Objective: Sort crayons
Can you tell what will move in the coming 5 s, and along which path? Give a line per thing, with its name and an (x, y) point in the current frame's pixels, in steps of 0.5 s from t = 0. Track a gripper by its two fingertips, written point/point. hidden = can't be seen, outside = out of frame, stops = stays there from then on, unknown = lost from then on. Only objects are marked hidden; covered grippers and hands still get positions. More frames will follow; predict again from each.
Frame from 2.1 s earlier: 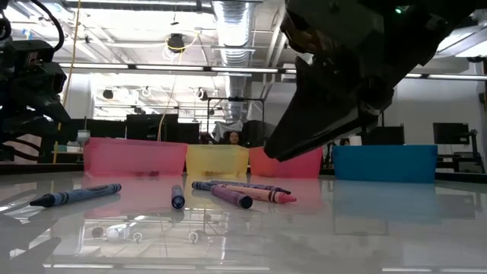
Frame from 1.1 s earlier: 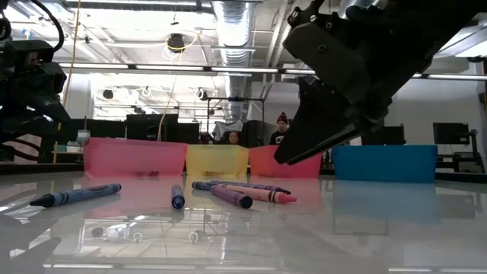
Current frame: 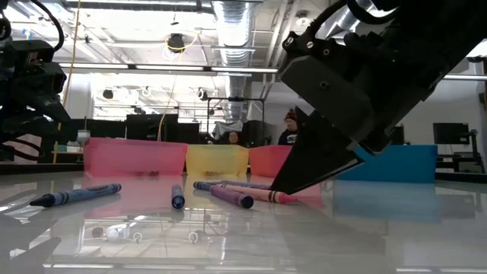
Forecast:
purple crayon: (251, 187) (247, 186) (225, 166) (190, 133) (167, 105) (165, 98) (168, 96) (170, 95) hidden hidden hidden
blue crayon: (250, 185) (260, 184) (279, 183) (303, 181) (319, 181) (327, 180) (333, 180) (337, 180) stops
purple crayon: (231, 196) (216, 196) stops
blue crayon: (228, 188) (221, 189) stops
robot's right gripper: (280, 190)/(287, 190) (287, 194)/(287, 194) (279, 182)/(280, 182) (210, 124)/(211, 124) (178, 96)/(178, 96) (178, 84)/(178, 85) (185, 80)/(186, 80) (160, 89)/(161, 89) (155, 127)/(156, 127) (151, 114)/(159, 117) (219, 72)/(225, 76)

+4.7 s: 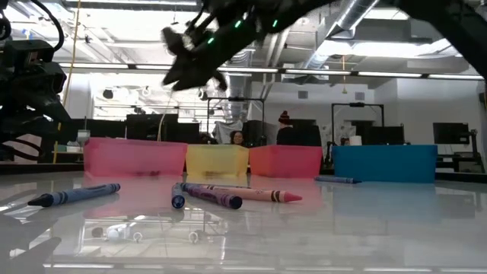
robot's right gripper: (163, 82)/(171, 87) (273, 90)/(277, 92) (349, 153)/(352, 149) (348, 156)/(353, 156) (351, 179)/(356, 179) (348, 179)/(352, 178) (348, 179)/(352, 178) (345, 177)/(345, 177) (346, 175)/(346, 175) (360, 173)/(361, 173) (366, 149)/(370, 149)

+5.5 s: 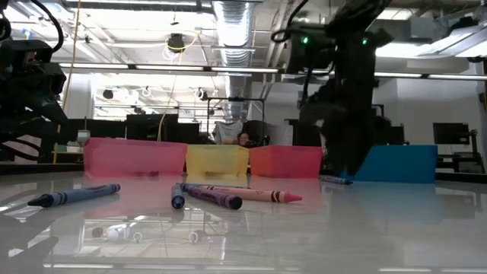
blue crayon: (336, 180) (330, 180) (318, 176) (304, 170) (289, 163) (275, 139) (263, 129) (259, 125) (265, 123) (286, 135) hidden
robot's right gripper: (337, 175)/(350, 175) (351, 202)/(357, 200) (354, 202)/(355, 202) (340, 193)/(340, 193) (303, 166)/(303, 166) (290, 133)/(290, 133) (272, 127)/(272, 127) (266, 124)/(266, 124) (262, 118)/(262, 118) (288, 130)/(288, 130) (298, 147)/(298, 147)

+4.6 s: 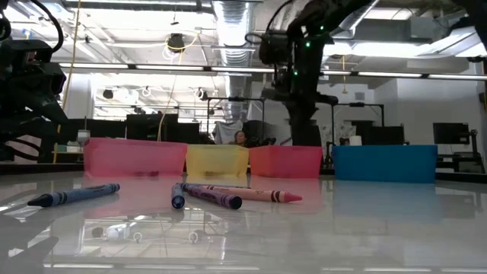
robot's left gripper: (63, 138)/(70, 123) (62, 138)/(68, 123) (61, 139)/(67, 123) (61, 139)/(67, 123) (61, 139)/(67, 123) (61, 139)/(67, 123) (61, 139)/(67, 123) (63, 138)/(69, 123) (61, 121)/(70, 101) (71, 52)/(77, 28) (76, 78)/(83, 55)
robot's right gripper: (292, 136)/(292, 136) (299, 147)/(299, 147) (297, 148)/(303, 148) (275, 102)/(282, 104) (231, 44)/(236, 53) (195, 11)/(199, 26) (155, 33)/(165, 54) (159, 8)/(173, 36) (158, 13)/(174, 37) (188, 25)/(200, 46) (278, 8)/(281, 31)

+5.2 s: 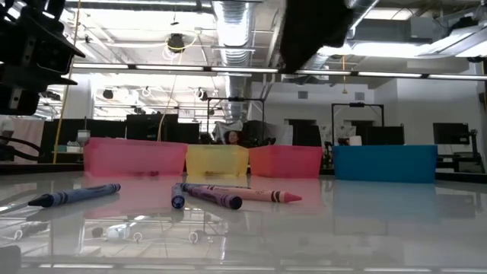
pink crayon: (251, 194) (251, 194) (251, 194) (251, 193) (251, 193) (263, 190) (300, 99) (338, 46) (385, 76) (391, 113) hidden
purple crayon: (214, 196) (214, 196) (214, 196) (214, 196) (214, 196) (212, 196) (225, 196) (231, 196) stops
blue crayon: (177, 196) (177, 196) (177, 196) (177, 196) (177, 196) (175, 196) (164, 197) stops
robot's left gripper: (77, 79)/(84, 56) (80, 75)/(78, 50) (83, 4)/outside outside (91, 35)/(79, 2) (100, 51)/(93, 21) (106, 56)/(102, 28) (117, 60)/(116, 35) (125, 64)/(127, 42) (132, 73)/(136, 50) (139, 81)/(144, 58)
robot's right gripper: (289, 43)/(290, 61) (277, 102)/(280, 111) (282, 178)/(284, 177) (270, 193)/(273, 191) (270, 215)/(272, 213) (280, 188)/(281, 188) (305, 90)/(306, 90) (351, 41)/(351, 41) (391, 78)/(391, 78) (397, 117)/(397, 117) (377, 126)/(384, 126)

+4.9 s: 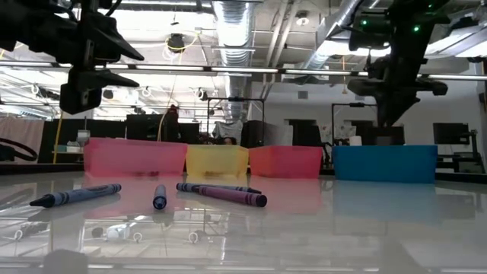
robot's left gripper: (139, 81)/(144, 59) (142, 81)/(144, 60) (138, 89)/(140, 69) (162, 40)/(160, 18) (153, 3)/outside (134, 40)/(135, 24) outside outside outside outside outside
robot's right gripper: (380, 126)/(385, 126) (332, 111)/(339, 115) (275, 39)/(278, 49) (270, 60)/(274, 76) (294, 134)/(297, 142) (234, 107)/(237, 113) (225, 108)/(230, 113) (237, 116)/(241, 121) (245, 154)/(248, 156) (231, 152)/(235, 153) (245, 160)/(244, 160)

